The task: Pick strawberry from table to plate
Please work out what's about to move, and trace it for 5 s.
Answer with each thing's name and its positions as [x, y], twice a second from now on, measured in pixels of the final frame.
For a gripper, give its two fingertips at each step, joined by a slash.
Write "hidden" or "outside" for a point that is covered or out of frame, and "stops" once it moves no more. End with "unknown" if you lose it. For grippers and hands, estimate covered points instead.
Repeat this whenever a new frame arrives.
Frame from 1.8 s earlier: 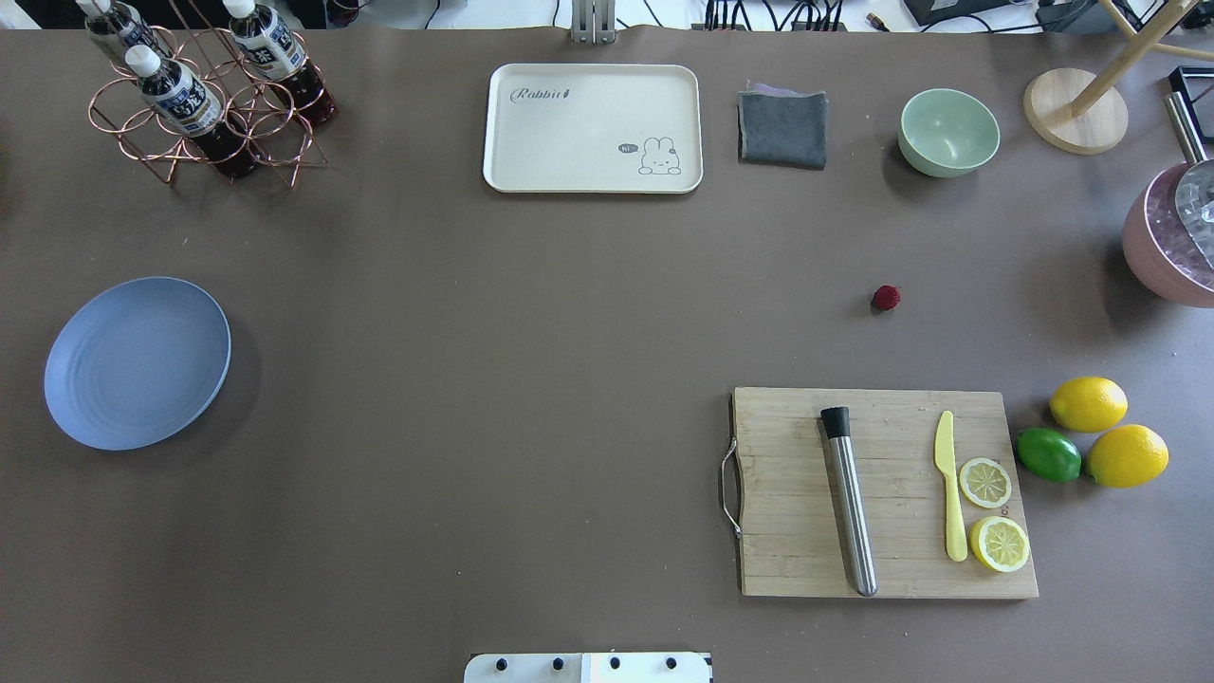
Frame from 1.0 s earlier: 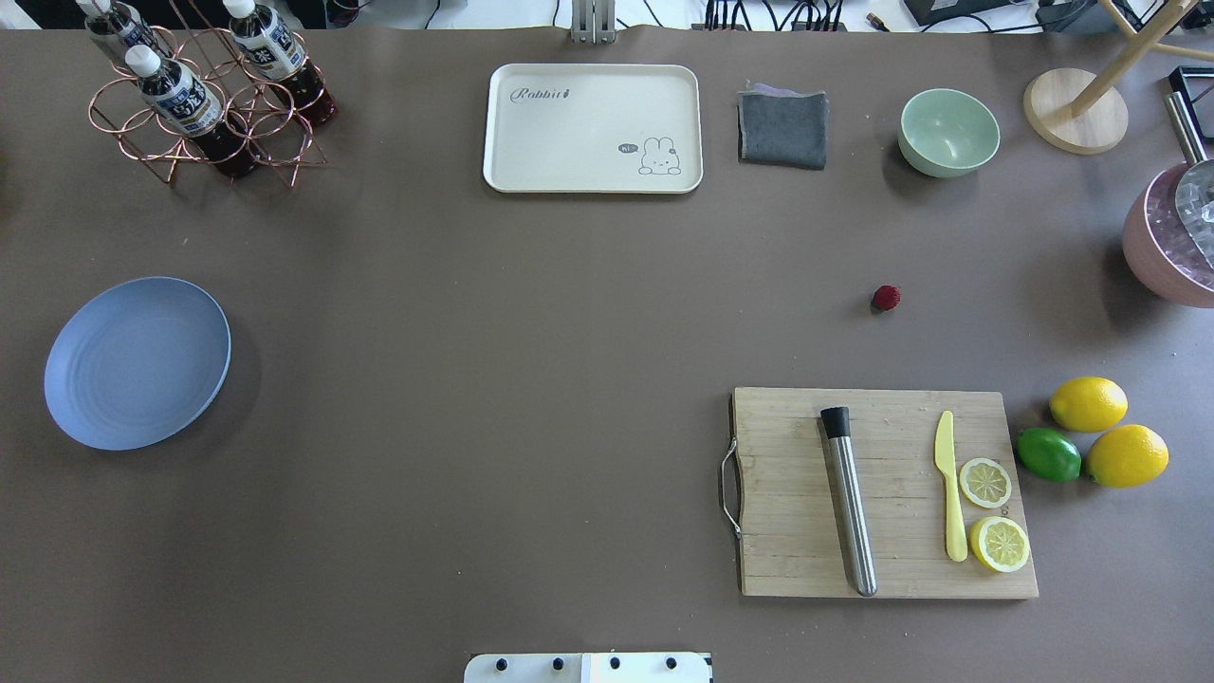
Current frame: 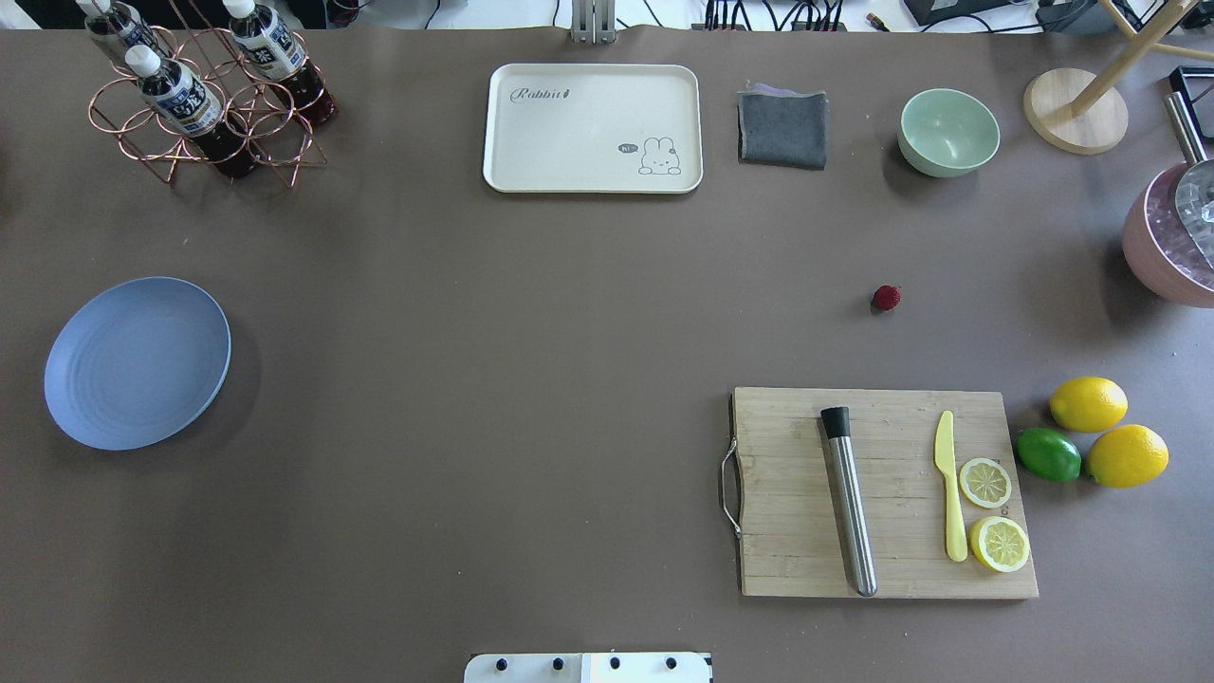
blue plate: [137, 362] [137, 362] [137, 362] [137, 362] [137, 362] [137, 362] [137, 362] [147, 361] [192, 324] [277, 298] [392, 305]
robot's left gripper: outside outside outside outside outside/[33, 278] [46, 306]/[93, 326] [60, 315]/[101, 333] [90, 324]/[94, 326] [113, 304]/[115, 305] [200, 284]/[201, 284] [317, 291]/[319, 291]

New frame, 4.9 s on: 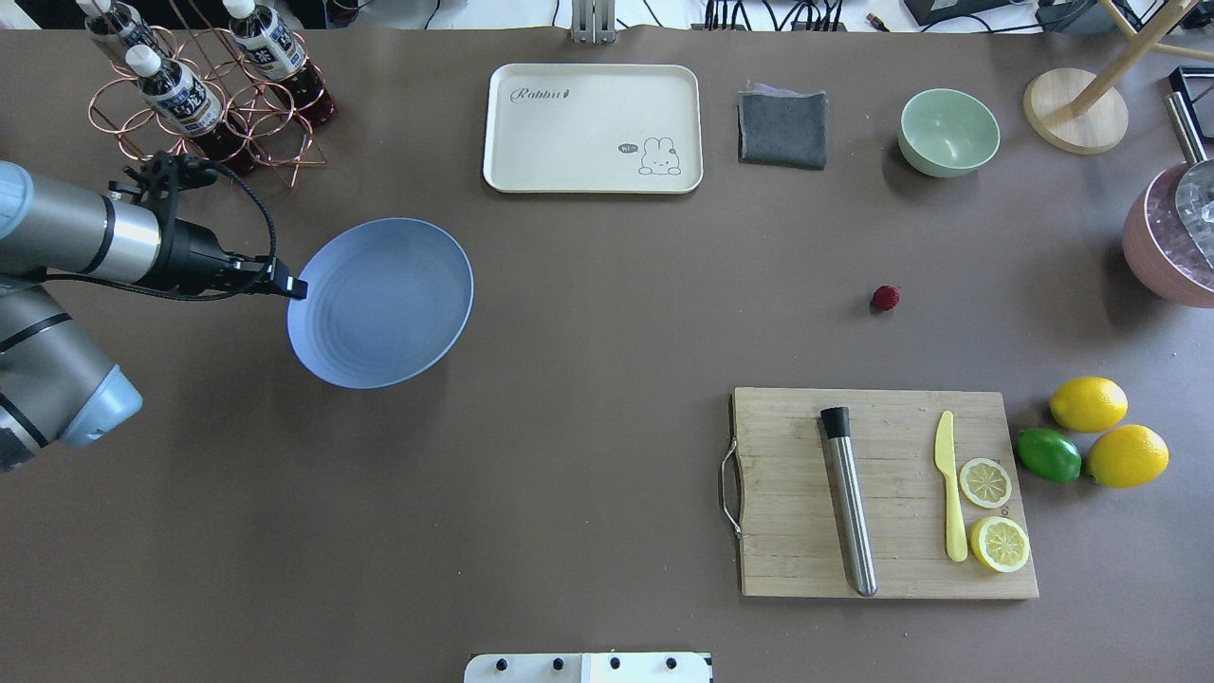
blue plate: [379, 304] [485, 312] [532, 322] [570, 332] [586, 340] stops
robot's left gripper: [304, 291]/[306, 291] [405, 298]/[407, 298] [475, 319]/[477, 319] [491, 320]/[493, 320] [502, 327]/[505, 327] [480, 323]/[515, 323] [375, 288]/[432, 292] [168, 234]/[222, 250] outside/[1, 225] outside outside
robot's right gripper: outside outside outside outside outside outside [1210, 234]/outside [1050, 216]/[1119, 218] [922, 255]/[991, 258] [876, 266]/[943, 266] [867, 285]/[932, 284]

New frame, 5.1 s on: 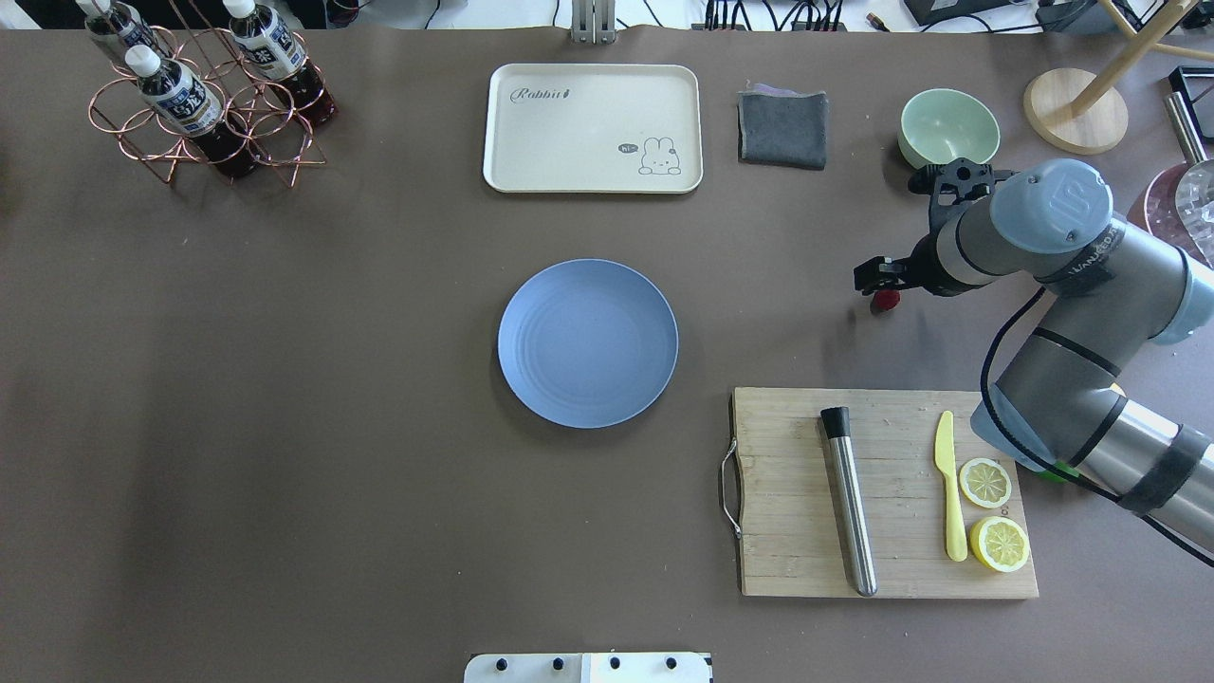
red strawberry: [886, 298] [886, 298] [844, 291] [796, 284] [764, 279] hidden hidden hidden hidden [592, 340] [592, 340]
robot's right gripper: [865, 287]/[930, 286] [857, 300]/[916, 298] [868, 301]/[892, 300] [821, 281]/[844, 283] [716, 286]/[739, 293] [620, 322]/[643, 331] [584, 321]/[606, 331] [584, 340]/[606, 349] [575, 335]/[615, 350] [587, 285]/[653, 309] [683, 248]/[753, 265]

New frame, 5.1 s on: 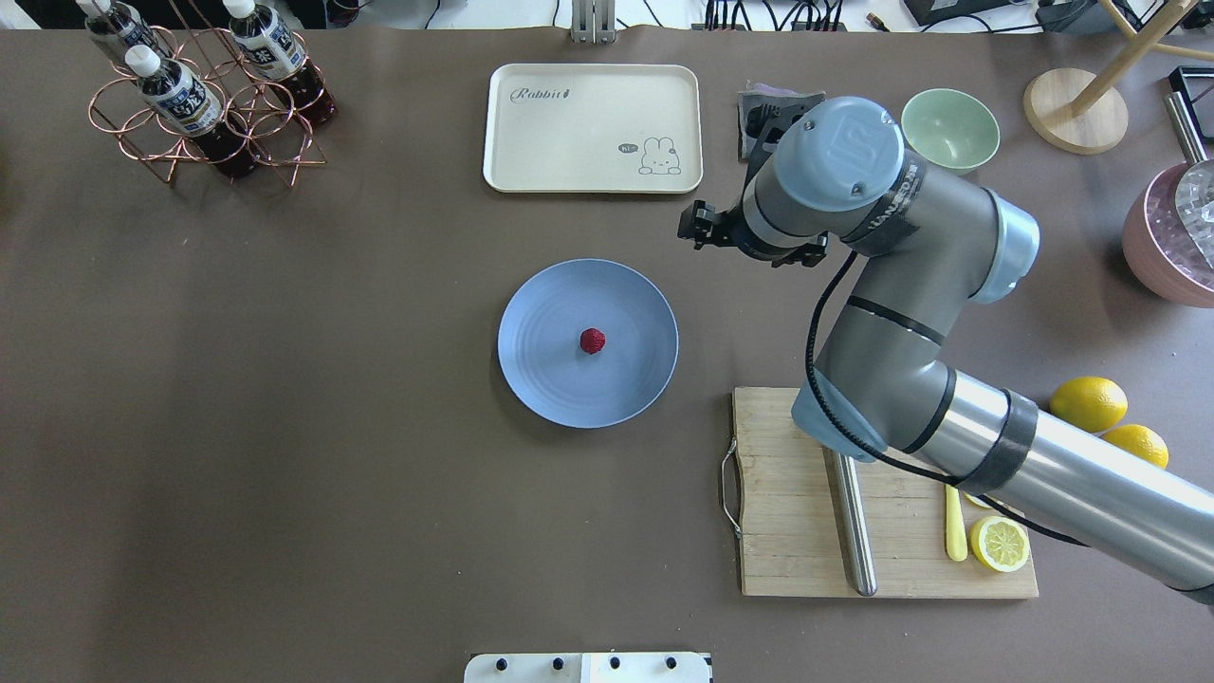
robot's right gripper: [702, 242]/[773, 257] [885, 206]/[960, 208] [1141, 218]/outside outside outside outside outside stops

